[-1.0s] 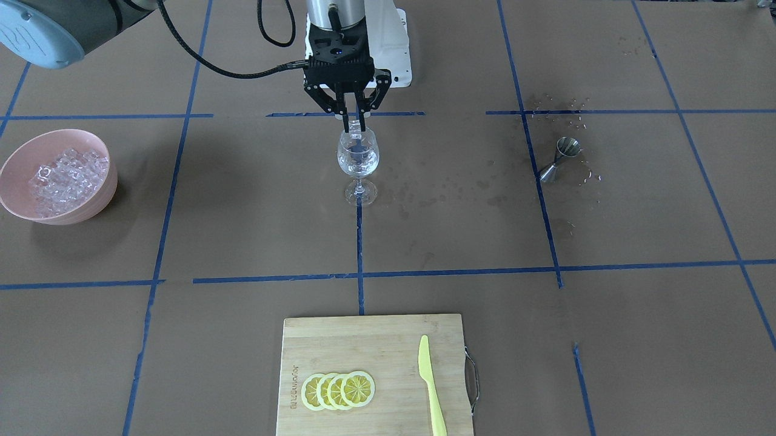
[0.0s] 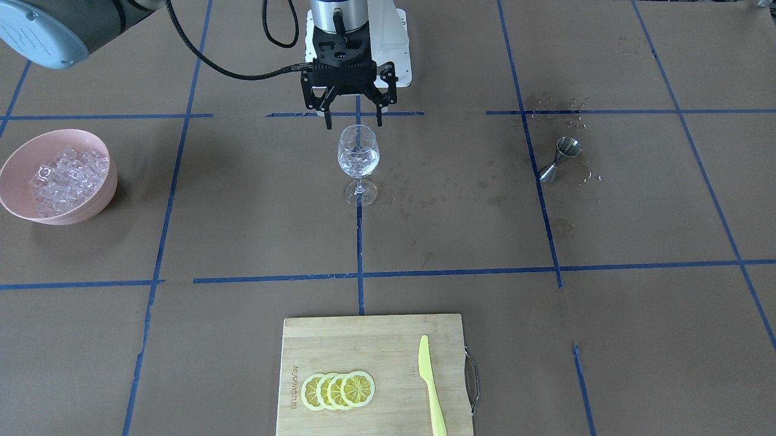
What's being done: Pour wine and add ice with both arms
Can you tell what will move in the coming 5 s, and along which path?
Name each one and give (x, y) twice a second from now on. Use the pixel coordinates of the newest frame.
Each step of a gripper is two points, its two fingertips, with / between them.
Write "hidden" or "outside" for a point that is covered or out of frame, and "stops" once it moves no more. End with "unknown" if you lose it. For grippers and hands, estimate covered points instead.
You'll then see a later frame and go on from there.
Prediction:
robot's right gripper: (384, 123)/(335, 127) (371, 130)/(319, 134) (281, 168)/(225, 174) (127, 203)/(64, 214) outside outside outside outside stops

